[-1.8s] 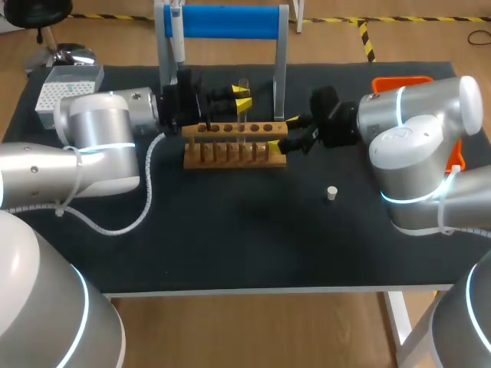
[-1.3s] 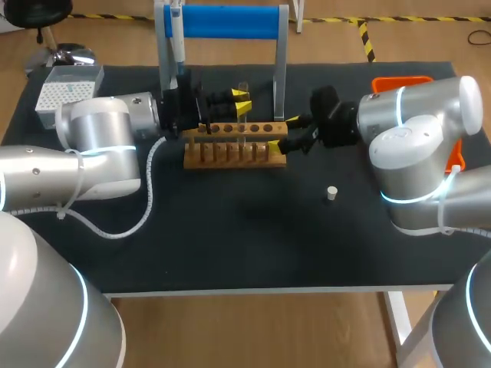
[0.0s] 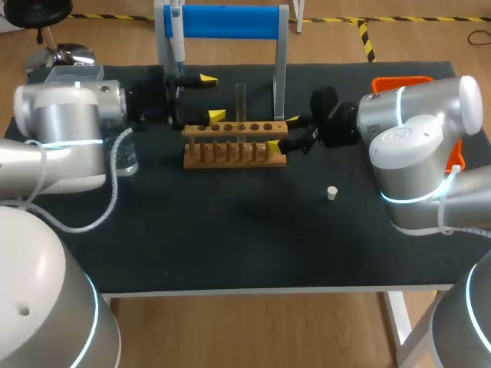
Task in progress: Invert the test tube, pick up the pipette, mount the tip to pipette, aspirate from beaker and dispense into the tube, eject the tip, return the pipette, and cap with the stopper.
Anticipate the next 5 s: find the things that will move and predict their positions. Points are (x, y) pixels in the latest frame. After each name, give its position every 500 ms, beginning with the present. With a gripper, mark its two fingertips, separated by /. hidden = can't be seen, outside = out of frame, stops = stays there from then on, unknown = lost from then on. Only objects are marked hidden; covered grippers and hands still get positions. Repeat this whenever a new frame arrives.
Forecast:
robot's left gripper: (217, 83)/(224, 111) (192, 82)/(200, 110) (192, 82)/(200, 110) (192, 82)/(200, 110) (192, 82)/(200, 110) (192, 82)/(200, 110) (192, 82)/(200, 110) (148, 70)/(164, 93) (94, 69)/(119, 85) (73, 79)/(103, 89) (57, 88)/(91, 94)
robot's right gripper: (268, 146)/(283, 127) (268, 146)/(283, 127) (268, 145)/(283, 123) (286, 169)/(294, 141) (308, 180)/(309, 149) (314, 191)/(313, 158) stops

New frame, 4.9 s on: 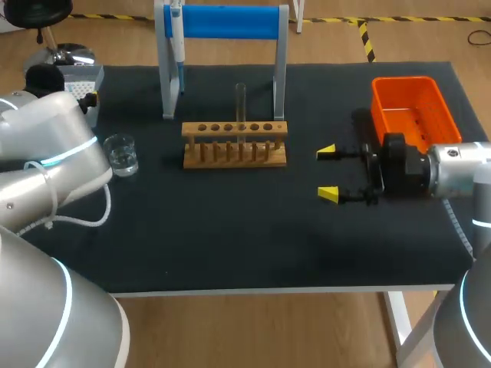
robot's left gripper: (60, 86)/(93, 93) (52, 94)/(87, 99) (53, 95)/(89, 99) (51, 97)/(87, 100) (49, 87)/(84, 90) (52, 83)/(85, 85) (59, 84)/(75, 85) stops

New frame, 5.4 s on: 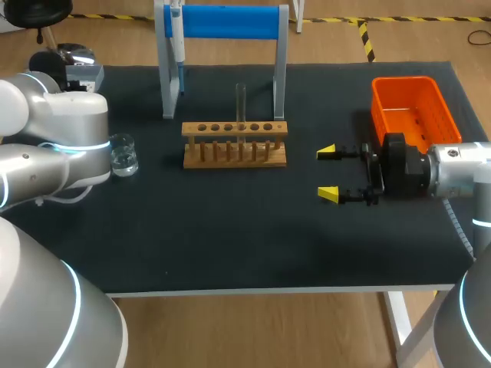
translucent blue pipette tip: hidden hidden hidden hidden hidden hidden hidden hidden (90, 91) (106, 103) (129, 111)
robot's left gripper: (63, 83)/(73, 83) (67, 84)/(70, 84) (66, 82)/(69, 82) (65, 74)/(67, 74) (63, 68)/(66, 68) (73, 57)/(75, 57) (69, 57)/(72, 57) (82, 65)/(84, 65) (89, 77)/(91, 78) (105, 91)/(107, 93) (135, 97)/(135, 99)

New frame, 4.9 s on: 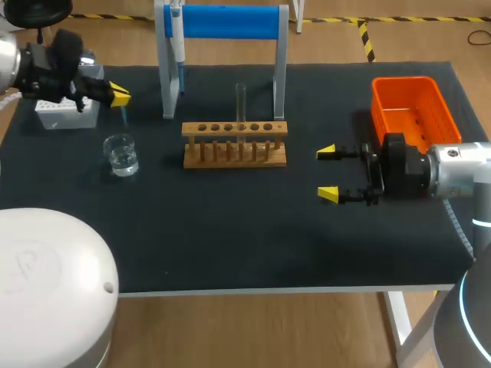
translucent blue pipette tip: (123, 110) (154, 114) (177, 115) (198, 114) (211, 114) (211, 114) (219, 117) (230, 121) (240, 124) (250, 127) (254, 128)
robot's left gripper: (128, 96)/(129, 98) (160, 99)/(161, 101) (192, 107)/(192, 109) (216, 103)/(216, 105) (218, 103)/(219, 106) (218, 103)/(218, 106) (222, 105)/(222, 107) (241, 112)/(241, 114) (256, 114)/(257, 117) (261, 117)/(262, 119) (261, 117)/(262, 120)

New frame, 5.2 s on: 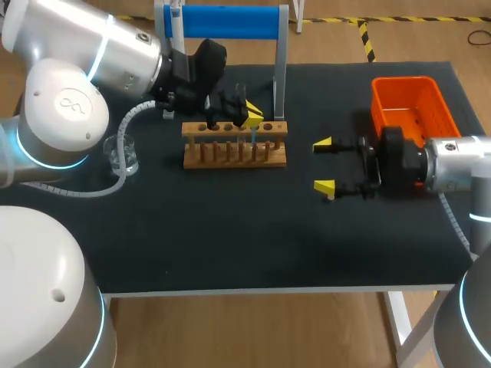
translucent blue pipette tip: (254, 128) (254, 128) (254, 128) (254, 128) (254, 128) (254, 128) (254, 128) (259, 133) (283, 157) (326, 181) (346, 192)
robot's left gripper: (262, 117)/(262, 120) (262, 117)/(262, 120) (262, 117)/(262, 120) (262, 117)/(262, 120) (262, 117)/(262, 120) (262, 117)/(262, 120) (262, 118)/(262, 120) (262, 117)/(263, 123) (259, 106)/(265, 134) stops
robot's right gripper: (312, 184)/(310, 151) (289, 162)/(288, 129) (262, 148)/(261, 115) (246, 148)/(244, 116) (237, 146)/(235, 124) (236, 143)/(235, 128) (240, 141)/(239, 132) (242, 137)/(242, 135) (269, 159)/(269, 157) (315, 183)/(315, 181) (335, 198)/(334, 196)

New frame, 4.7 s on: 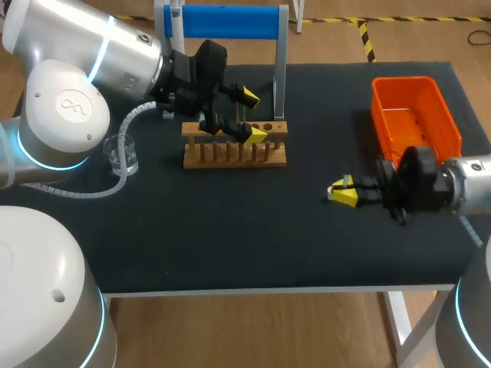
robot's left gripper: (259, 104)/(266, 135) (259, 104)/(266, 135) (259, 104)/(266, 135) (241, 96)/(254, 124) (210, 77)/(233, 98) (199, 66)/(231, 80) (205, 64)/(239, 74) (194, 57)/(231, 64) (182, 55)/(221, 59) (179, 48)/(218, 52) (176, 43)/(214, 46)

